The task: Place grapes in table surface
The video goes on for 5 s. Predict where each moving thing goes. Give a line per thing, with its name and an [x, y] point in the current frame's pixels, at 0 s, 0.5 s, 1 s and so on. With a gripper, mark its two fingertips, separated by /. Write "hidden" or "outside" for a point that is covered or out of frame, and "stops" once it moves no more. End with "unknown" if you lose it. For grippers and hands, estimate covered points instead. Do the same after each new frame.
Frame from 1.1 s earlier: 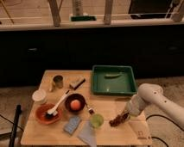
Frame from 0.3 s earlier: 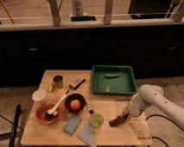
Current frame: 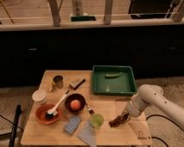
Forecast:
bunch of dark red grapes: [119, 120] [119, 120] [120, 122] [121, 124] stops
robot gripper: [120, 117]/[124, 122] [118, 113]/[130, 126] [116, 110]/[133, 128] [115, 109]/[134, 127] stops

